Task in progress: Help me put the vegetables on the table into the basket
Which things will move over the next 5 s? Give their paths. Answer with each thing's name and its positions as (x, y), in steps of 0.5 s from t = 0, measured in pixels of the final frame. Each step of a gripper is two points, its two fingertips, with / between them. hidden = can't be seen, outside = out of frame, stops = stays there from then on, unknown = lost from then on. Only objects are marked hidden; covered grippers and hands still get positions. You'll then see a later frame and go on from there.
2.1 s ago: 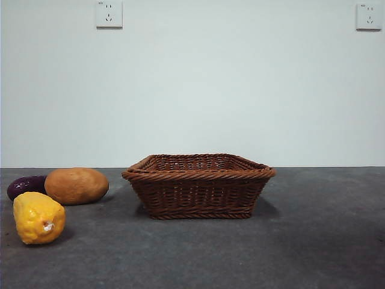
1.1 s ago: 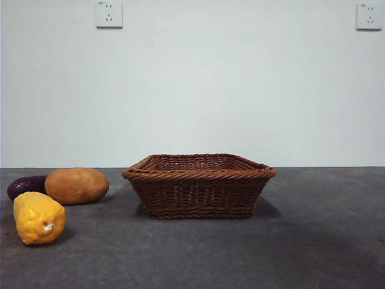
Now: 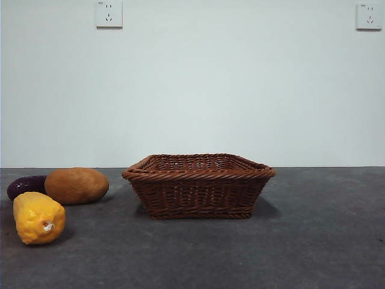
brown wicker basket: (199, 186) (199, 186) (199, 186) (199, 186) (199, 186) (199, 186) (199, 186) (209, 180) (252, 33) (271, 2) (277, 3)
left gripper: outside outside outside outside outside outside outside (47, 5)/(102, 0) (10, 110)/(74, 89) (1, 181)/(74, 169) (2, 214)/(80, 208)
right gripper: outside outside outside (242, 61)/(288, 92) (237, 97)/(278, 119) (229, 145)/(265, 157) (227, 167)/(258, 174) (237, 159)/(248, 160) outside outside outside

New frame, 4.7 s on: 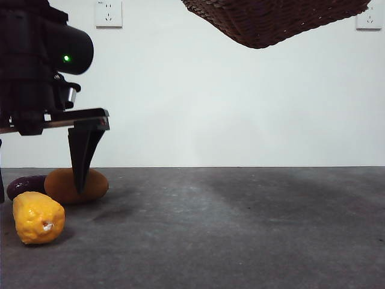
brown wicker basket: (276, 2) (278, 4) (285, 9) (283, 81) (253, 136) (233, 138) (239, 140) (247, 81) (254, 46) (254, 41) (254, 44)
yellow corn cob: (38, 218) (39, 217) (55, 176) hidden (230, 84) (245, 102) (257, 125) hidden hidden hidden hidden
left gripper: (2, 202)/(80, 194) (3, 221)/(80, 216) (46, 170)/(90, 171) outside (218, 84)/(253, 65) (231, 104)/(267, 91) (191, 96)/(241, 51) (107, 95)/(123, 86) (88, 147)/(91, 152) (91, 182)/(95, 189) (94, 184)/(98, 190)
right gripper: outside outside outside (299, 104)/(308, 102) (282, 104)/(291, 103) (269, 104)/(279, 104) (270, 108)/(279, 107) (269, 53)/(278, 53) outside outside outside

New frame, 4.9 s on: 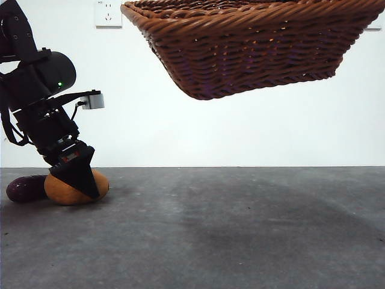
brown wicker basket: (253, 40) (262, 72) (256, 96) (232, 105) (219, 103) (212, 99) (211, 98) (216, 102) (217, 102) (221, 114) (213, 114)
yellow corn cob: hidden hidden (284, 78) hidden hidden hidden hidden hidden hidden hidden (244, 114)
brown potato: (76, 187) (74, 120) (90, 48) (139, 36) (167, 90) (163, 84) (162, 83) (164, 85) (164, 85) (168, 98) (174, 115)
purple eggplant: (53, 188) (53, 188) (53, 188) (53, 188) (53, 188) (53, 188) (53, 188) (53, 188) (56, 187) (60, 116) (84, 25)
left gripper: (94, 192)/(97, 199) (95, 123)/(98, 129) (95, 79)/(99, 84) outside (179, 87)/(207, 83) (145, 22)/(162, 28) (52, 75)/(77, 72) (46, 163)/(73, 160) (50, 182)/(67, 181) (49, 114)/(60, 115) (73, 23)/(76, 25)
right gripper: outside outside (276, 64)/(284, 64) (256, 73)/(264, 73) (247, 70)/(255, 70) (243, 66)/(251, 66) (241, 66)/(250, 66) (240, 66)/(249, 67) (240, 66)/(248, 67) (241, 78)/(249, 79) (239, 88)/(248, 88)

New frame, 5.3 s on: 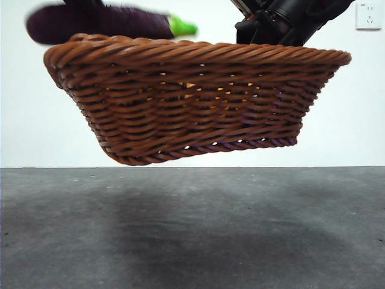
brown wicker basket: (196, 98) (204, 117) (210, 112) (234, 100) (321, 117) (324, 185) (324, 193) stops
yellow corn cob: hidden hidden hidden hidden (345, 105) (345, 179) (341, 191) stops
brown potato: hidden (153, 105) hidden hidden (286, 110) (295, 178) (298, 181) stops
purple eggplant: (108, 25) (126, 72) hidden hidden (284, 109) (289, 173) (294, 176) stops
left gripper: (102, 21)/(95, 25) (122, 73)/(113, 77) (128, 92)/(112, 96) outside outside outside outside outside outside outside outside
right gripper: (235, 81)/(243, 82) (230, 86)/(239, 86) (236, 82)/(245, 83) (262, 75)/(270, 76) (343, 89)/(350, 90) (345, 165)/(352, 166) (351, 176)/(363, 178) (349, 161)/(380, 168) outside outside outside

